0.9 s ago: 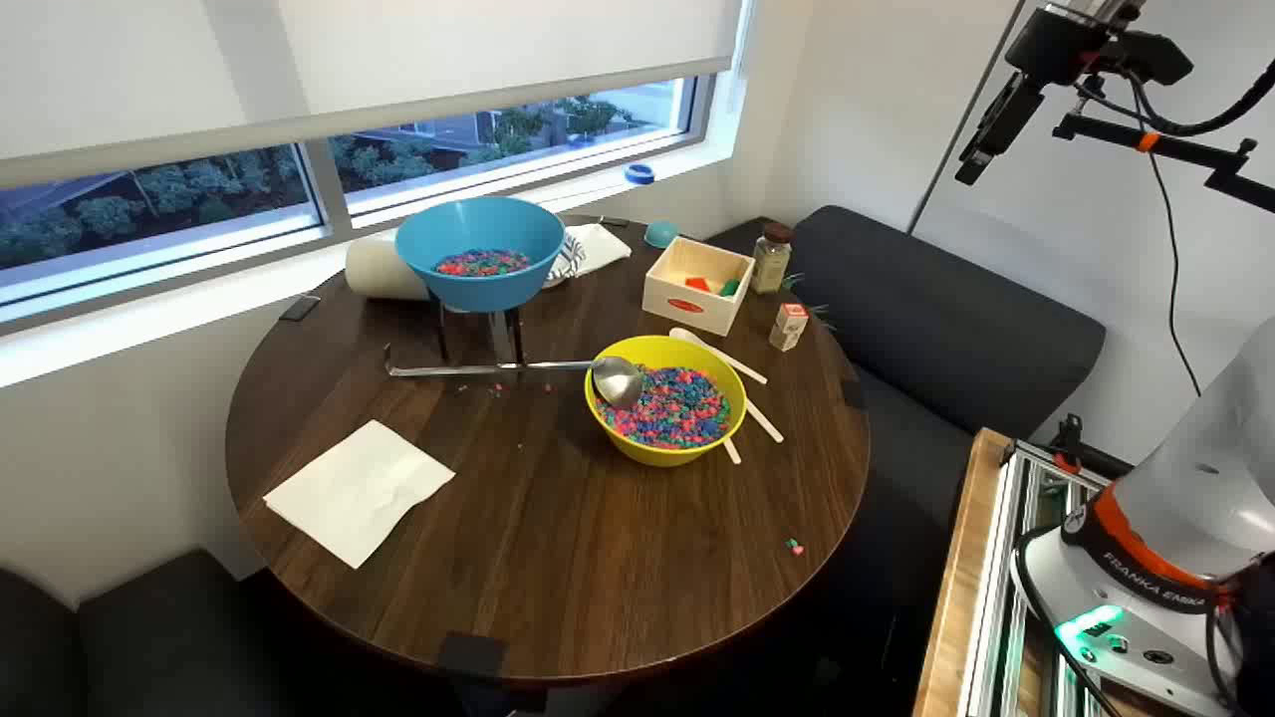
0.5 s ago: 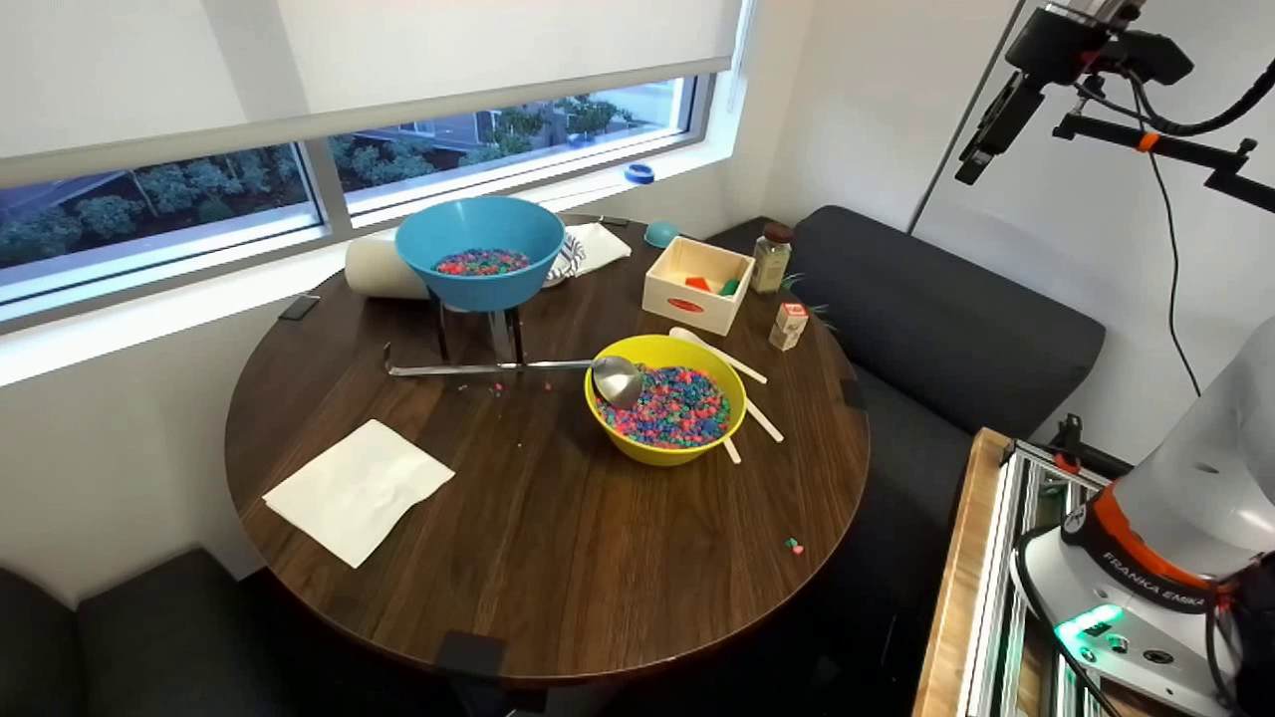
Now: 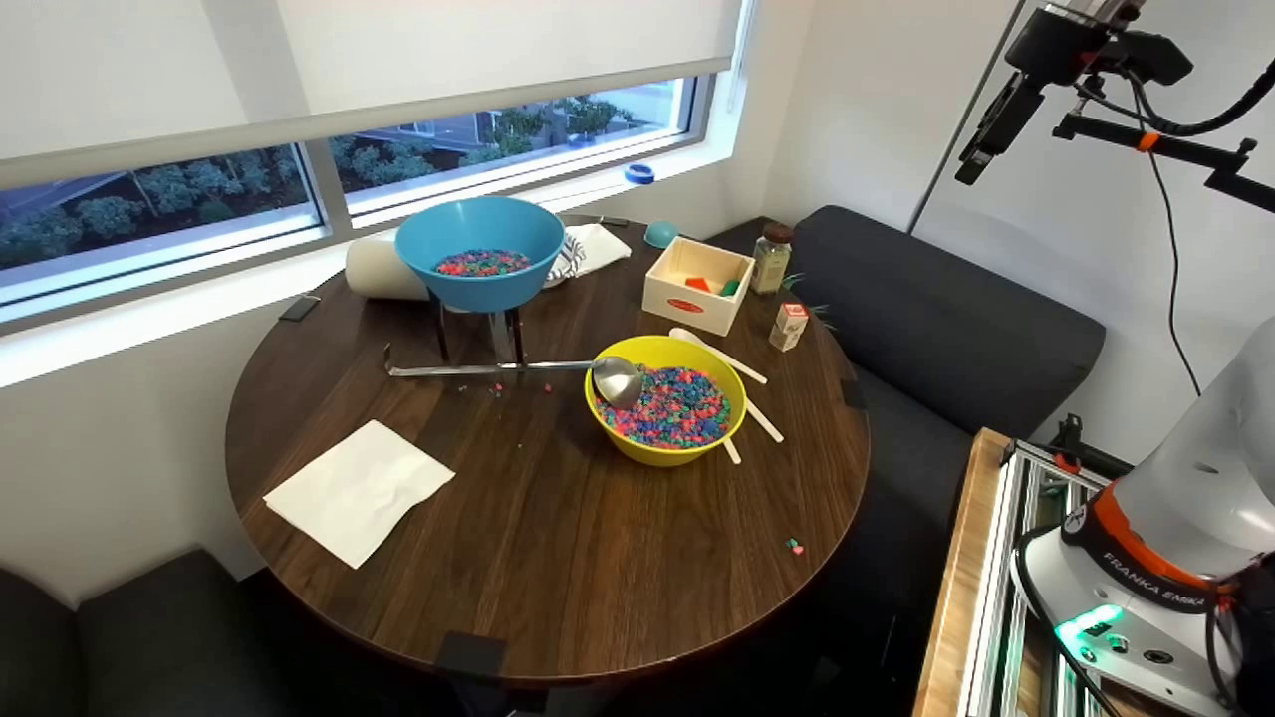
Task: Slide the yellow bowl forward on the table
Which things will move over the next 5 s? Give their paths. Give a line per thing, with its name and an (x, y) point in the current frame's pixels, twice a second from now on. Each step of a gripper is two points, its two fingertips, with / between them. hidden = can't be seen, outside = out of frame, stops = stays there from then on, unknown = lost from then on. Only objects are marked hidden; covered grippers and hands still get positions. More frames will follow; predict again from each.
yellow bowl with colorful beads: (665, 400) (665, 400) (665, 400) (665, 400) (665, 400) (665, 400) (665, 400) (665, 400) (662, 397) (653, 389) (647, 370)
gripper: (965, 162)/(963, 182) (960, 163)/(957, 183) (882, 201)/(882, 237) (767, 241)/(770, 284) (698, 261)/(698, 300) (694, 260)/(694, 300) (677, 284)/(675, 321) (658, 319)/(657, 345) (651, 345)/(651, 355) (647, 343)/(648, 347) (642, 324)/(642, 328)

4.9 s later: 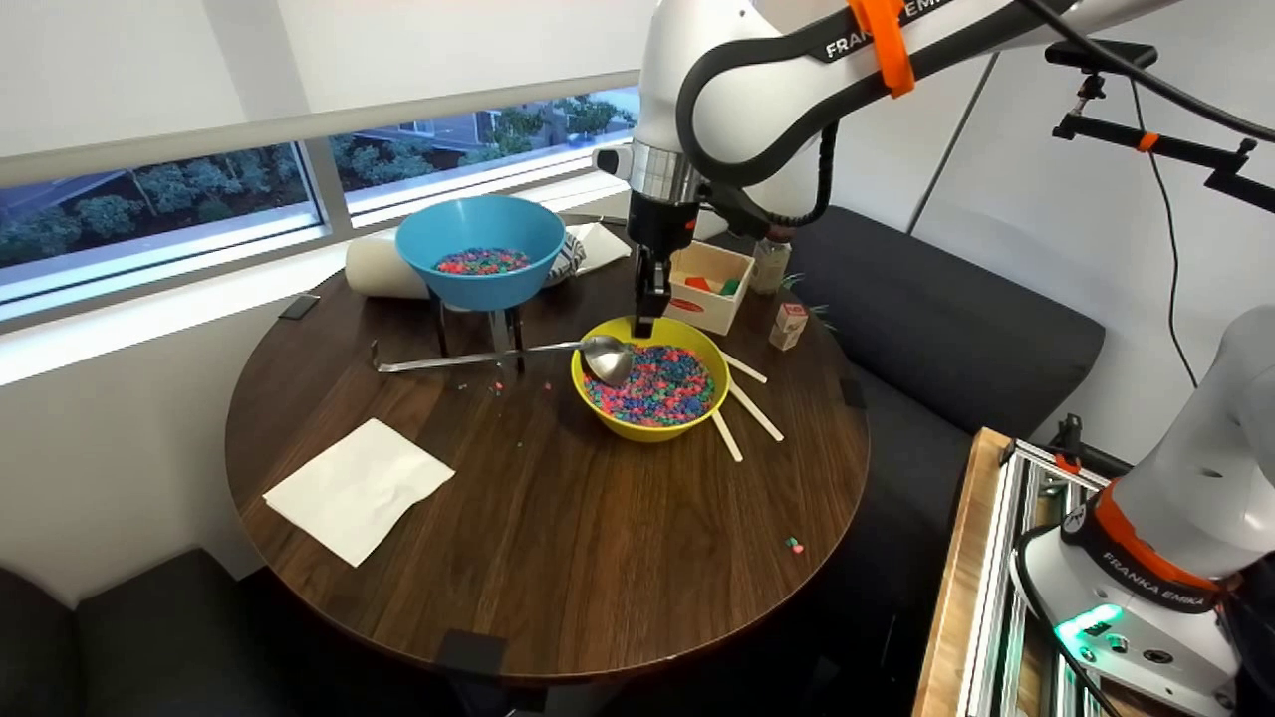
yellow bowl with colorful beads: (649, 378) (641, 349) (628, 329) stops
gripper: (643, 332)/(643, 336) (628, 303)/(630, 307) (616, 285)/(617, 289) (616, 273)/(618, 278) (609, 263)/(618, 287) (621, 232)/(637, 269) (653, 260)/(682, 305) (651, 313)/(690, 372) (646, 328)/(684, 392) (648, 327)/(680, 391) (682, 273)/(693, 339)

